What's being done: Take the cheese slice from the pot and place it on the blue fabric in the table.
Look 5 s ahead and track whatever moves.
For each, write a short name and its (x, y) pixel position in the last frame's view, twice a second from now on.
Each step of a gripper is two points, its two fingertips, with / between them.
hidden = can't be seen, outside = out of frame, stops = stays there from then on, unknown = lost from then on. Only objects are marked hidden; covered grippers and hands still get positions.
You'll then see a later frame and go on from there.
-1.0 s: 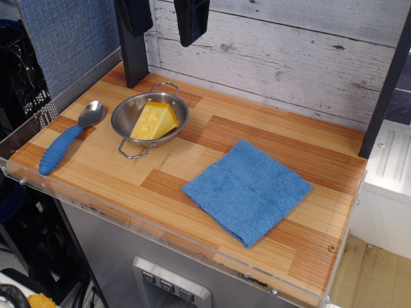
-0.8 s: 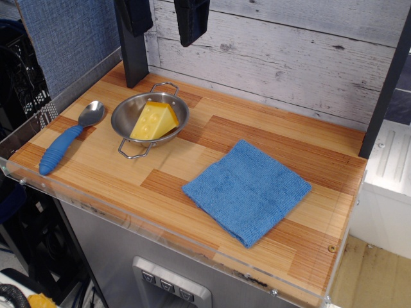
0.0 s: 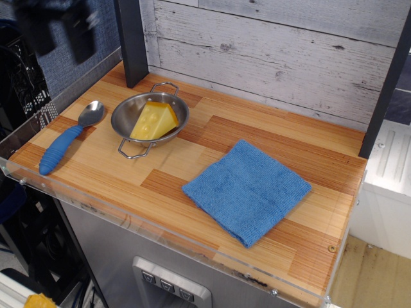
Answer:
yellow cheese wedge: (154, 121) (154, 121) (154, 121) (154, 121) (153, 123) (156, 121) (159, 120) (152, 121) (146, 121) (157, 77) (198, 148)
black robot gripper: (45, 53)/(82, 61) (36, 91)/(72, 97) (87, 78)/(125, 87) (108, 99)/(143, 110) (115, 123)/(148, 134) (129, 121)/(164, 131) (144, 119)/(179, 128) (137, 126)/(172, 133) (131, 124)/(166, 132) (141, 93)/(180, 91) (184, 148)/(222, 164)

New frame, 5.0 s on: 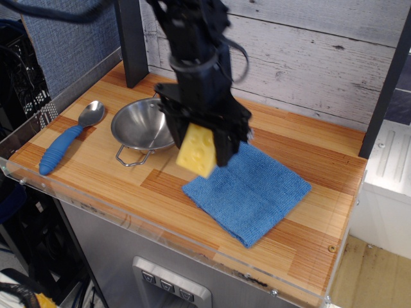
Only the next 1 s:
yellow cheese wedge: (198, 148) (227, 186) (234, 193)
black robot gripper: (184, 148)/(222, 164) (205, 169)/(246, 190) (198, 142)/(243, 162)

